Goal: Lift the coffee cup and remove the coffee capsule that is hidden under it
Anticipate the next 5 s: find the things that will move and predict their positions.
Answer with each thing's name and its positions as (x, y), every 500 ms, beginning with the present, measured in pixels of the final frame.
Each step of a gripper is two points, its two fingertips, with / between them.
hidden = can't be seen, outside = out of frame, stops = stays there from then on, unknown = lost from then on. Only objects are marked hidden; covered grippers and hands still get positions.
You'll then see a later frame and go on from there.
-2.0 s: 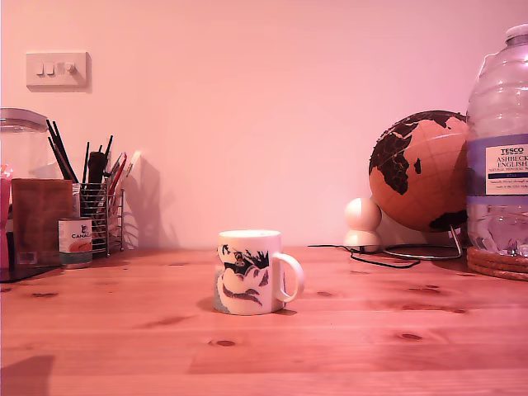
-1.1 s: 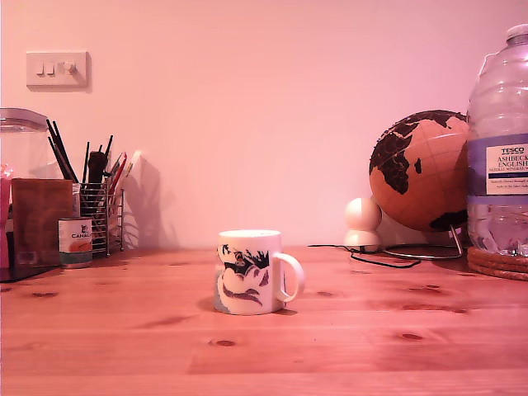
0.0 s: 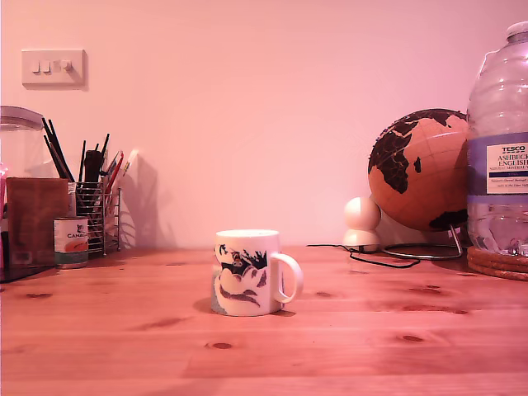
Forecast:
robot's left gripper: outside (17, 96)/(17, 96) (100, 134)/(100, 134) (132, 172)/(132, 172) (131, 175)/(131, 174) (130, 175)/(131, 175) (130, 175)/(131, 175) (129, 177)/(129, 177) (127, 179)/(128, 179) (124, 182)/(124, 182) (121, 185)/(121, 185)
robot's right gripper: outside outside (384, 78)/(387, 80) (316, 163)/(343, 166) (280, 211)/(306, 209) (270, 232)/(295, 227) (265, 278)/(289, 270) (266, 273)/(280, 268) (267, 273)/(273, 272) (265, 272)/(271, 271) (263, 270)/(269, 269)

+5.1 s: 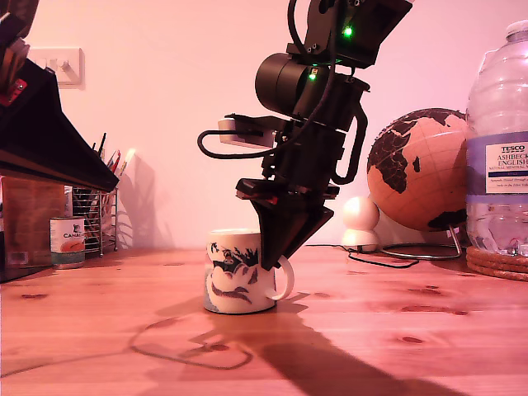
white illustrated coffee mug: (243, 271) (235, 241) (227, 211) (248, 205) (263, 200) (282, 199) (286, 198) stops
dark coffee capsule: hidden hidden (247, 285) (247, 285) (247, 285) (247, 285) (247, 285) (247, 285) (244, 284) (239, 279) (190, 277)
robot's left gripper: (121, 186)/(121, 186) (120, 186)/(121, 186) (130, 200)/(130, 200) (160, 244)/(175, 243) (176, 257)/(205, 259) (214, 262)/(243, 267) (235, 280)/(264, 284) (241, 284)/(269, 288) (248, 294)/(261, 295) (241, 288)/(253, 290) (197, 284)/(209, 284)
robot's right gripper: (263, 270)/(269, 268) (255, 241)/(262, 240) (245, 214)/(252, 213) (243, 169)/(250, 170) (263, 166)/(270, 167) (277, 166)/(283, 167) (281, 166)/(288, 166) stops

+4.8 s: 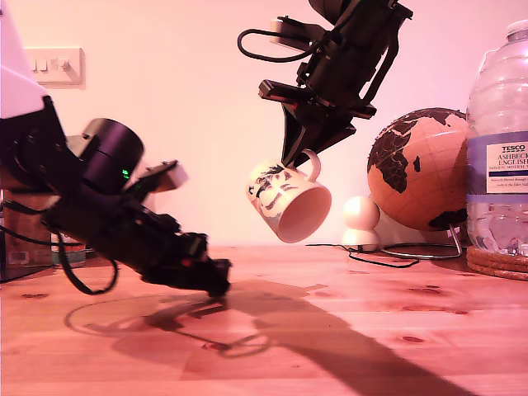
white illustrated coffee mug: (289, 197) (288, 196) (287, 195) (287, 195) (283, 193) (266, 188) (248, 173) (241, 178) (251, 196) (268, 212) (278, 227)
dark coffee capsule: (217, 278) (148, 276) (132, 275) stops
robot's left gripper: (219, 288)/(231, 289) (153, 290)/(166, 290) (129, 289)/(142, 288) (127, 290)/(150, 286) (119, 252)/(142, 247) (109, 237)/(125, 233) (120, 179)/(120, 179) (120, 169)/(120, 169) stops
robot's right gripper: (283, 165)/(290, 165) (282, 164)/(289, 164) (282, 163)/(288, 163) (282, 163)/(288, 163) (281, 162)/(288, 162) (272, 157)/(279, 158) (247, 138)/(254, 140) (236, 134)/(242, 135) (261, 124)/(267, 126) (289, 139)/(295, 141) (284, 185)/(291, 187)

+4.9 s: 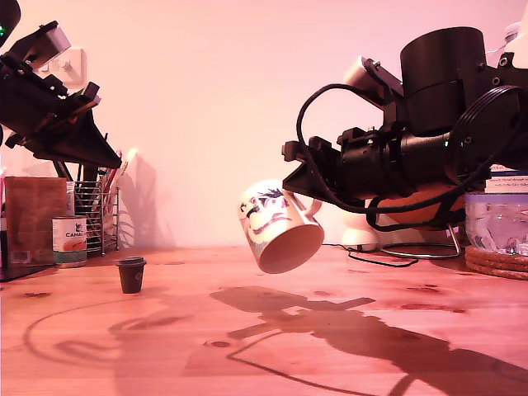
white illustrated coffee mug: (280, 225) (270, 234) (260, 243) (253, 248) (250, 249) (248, 249) (248, 249) (248, 249) (247, 250) (240, 250) (232, 252)
robot's left gripper: (121, 167)/(121, 167) (122, 166)/(122, 166) (123, 166)/(123, 166) (124, 165)/(125, 165) (134, 165)/(134, 165) (183, 216)/(184, 216) (246, 227)/(246, 227) (264, 242)/(264, 242) (259, 241)/(260, 241) (261, 262)/(262, 262) (257, 275)/(257, 275)
robot's right gripper: (285, 186)/(292, 188) (269, 199)/(276, 201) (258, 204)/(264, 205) (257, 211)/(263, 213) (251, 213)/(257, 214) (250, 215)/(257, 216) (251, 215)/(257, 216) (251, 215)/(258, 217) (249, 216)/(255, 217) (247, 218)/(253, 219) (248, 243)/(254, 245)

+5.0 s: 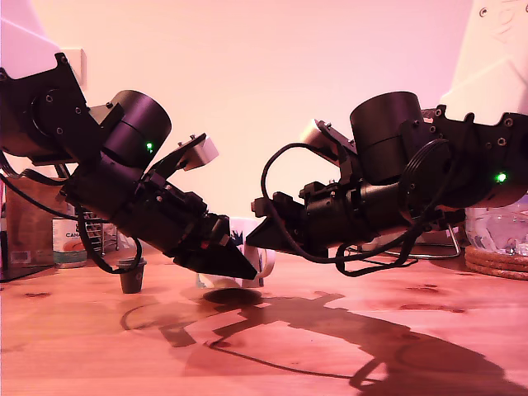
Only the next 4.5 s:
white illustrated coffee mug: (232, 252) (239, 258) (256, 259) (263, 260) stops
robot's left gripper: (257, 275)/(257, 275) (255, 279)/(255, 279) (218, 207)/(218, 207) (198, 154)/(198, 154) (196, 158)/(196, 158) (190, 150)/(190, 150) (184, 100)/(184, 100) (159, 33)/(160, 32) (116, 25)/(116, 24) (104, 8)/(104, 8)
robot's right gripper: (248, 243)/(254, 245) (256, 251)/(263, 252) (278, 258)/(284, 259) (276, 260)/(283, 261) (268, 257)/(288, 260) (280, 209)/(297, 213) (318, 151)/(318, 151) (343, 95)/(344, 96) outside outside

